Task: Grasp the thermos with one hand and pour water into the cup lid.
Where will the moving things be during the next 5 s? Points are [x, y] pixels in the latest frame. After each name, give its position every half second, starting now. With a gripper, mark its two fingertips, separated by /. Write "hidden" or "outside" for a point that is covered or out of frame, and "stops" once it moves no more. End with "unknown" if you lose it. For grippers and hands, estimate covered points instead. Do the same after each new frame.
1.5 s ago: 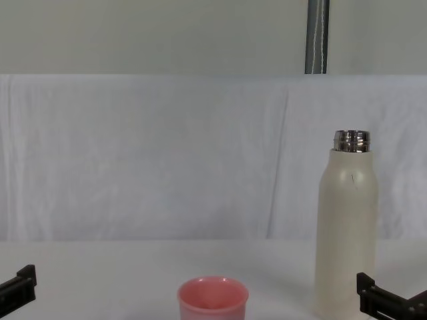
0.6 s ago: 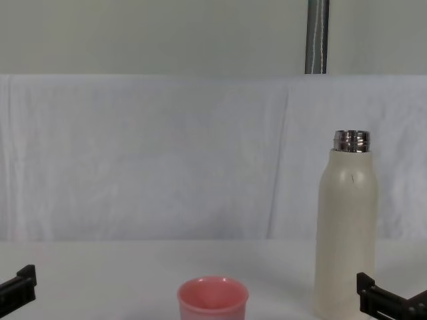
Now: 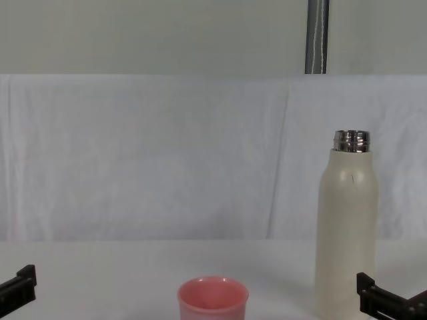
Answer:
robot's right gripper: [358, 274]/outside [358, 274]/outside [358, 273]/outside [358, 274]/outside [358, 274]/outside [359, 273]/outside [362, 257]/outside [361, 239]/[423, 231] [348, 223]/[404, 216] [336, 220]/[388, 217] [330, 228]/[381, 227]

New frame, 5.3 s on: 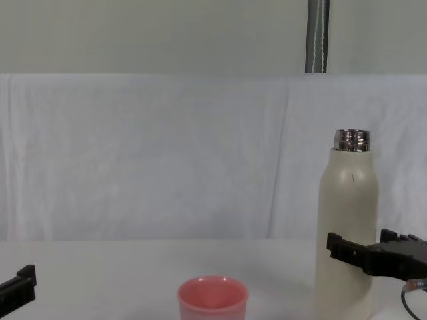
cream thermos bottle: [346, 231] [346, 231] [346, 231] [342, 230] [338, 228] [340, 228] [344, 229] [346, 229] [347, 229] [352, 215] [361, 191]
robot's right gripper: [328, 234]/[378, 234] [326, 238]/[375, 237] [319, 238]/[367, 237] [312, 238]/[360, 236] [306, 237]/[353, 236] [310, 238]/[356, 236] [310, 239]/[357, 236] [311, 238]/[356, 236] [311, 238]/[356, 236] [312, 233]/[357, 230] [327, 202]/[372, 192]

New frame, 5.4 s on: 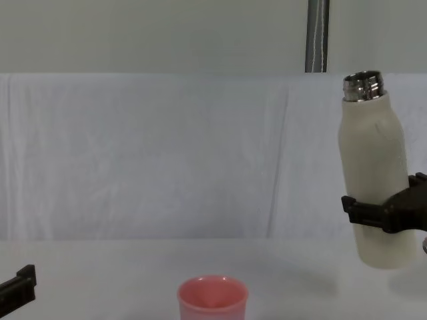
cream thermos bottle: [376, 174] [368, 186] [361, 198] [353, 205] [345, 211] [337, 216] [332, 215] [323, 211] [314, 207] [300, 208] [287, 215]
robot's right gripper: [343, 197]/[388, 178] [351, 203]/[396, 177] [349, 233]/[384, 187] [347, 249]/[378, 199] [347, 252]/[374, 198] [349, 250]/[370, 193] [345, 244]/[360, 186] [338, 236]/[349, 178] [329, 230]/[339, 173] [315, 231]/[325, 173] [301, 238]/[312, 179]

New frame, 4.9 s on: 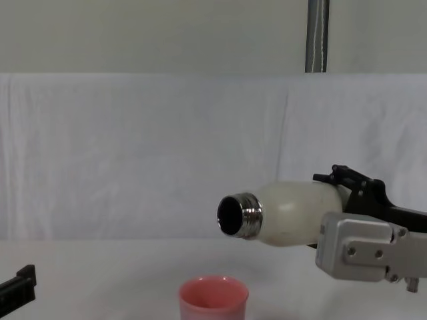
cream thermos bottle: [288, 213] [282, 221] [279, 231] [279, 231] [279, 232] stops
robot's right gripper: [303, 237]/[314, 178] [298, 243]/[307, 184] [298, 249]/[305, 190] [298, 251]/[303, 192] stops

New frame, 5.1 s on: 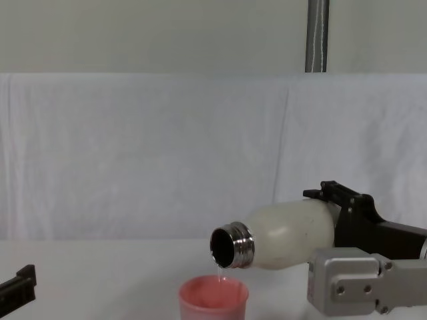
cream thermos bottle: [280, 235] [280, 235] [280, 234] [280, 235] [279, 235] [279, 237] [278, 238] [278, 239] [278, 238] [278, 236] [276, 219]
robot's right gripper: [299, 252]/[304, 194] [299, 252]/[304, 193] [300, 251]/[305, 192] [300, 251]/[305, 193] [299, 251]/[304, 193] [298, 253]/[303, 194] [298, 254]/[303, 196] [298, 255]/[303, 197] [298, 255]/[302, 196] [298, 253]/[302, 194] [295, 239]/[302, 180]

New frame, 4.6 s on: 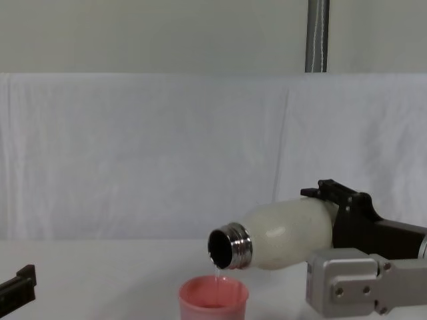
cream thermos bottle: [277, 235] [276, 215] [292, 186] [321, 176] [353, 170] [375, 176] [381, 197] [380, 210] [367, 211] [354, 212] [346, 213]
robot's right gripper: [297, 251]/[302, 193] [293, 235]/[302, 176] [291, 222]/[314, 166] [309, 192]/[347, 152] [328, 186]/[371, 166] [338, 195]/[382, 185] [345, 216]/[390, 210] [342, 228]/[387, 222] [327, 224]/[371, 218] [314, 223]/[357, 217] [311, 224]/[353, 218]

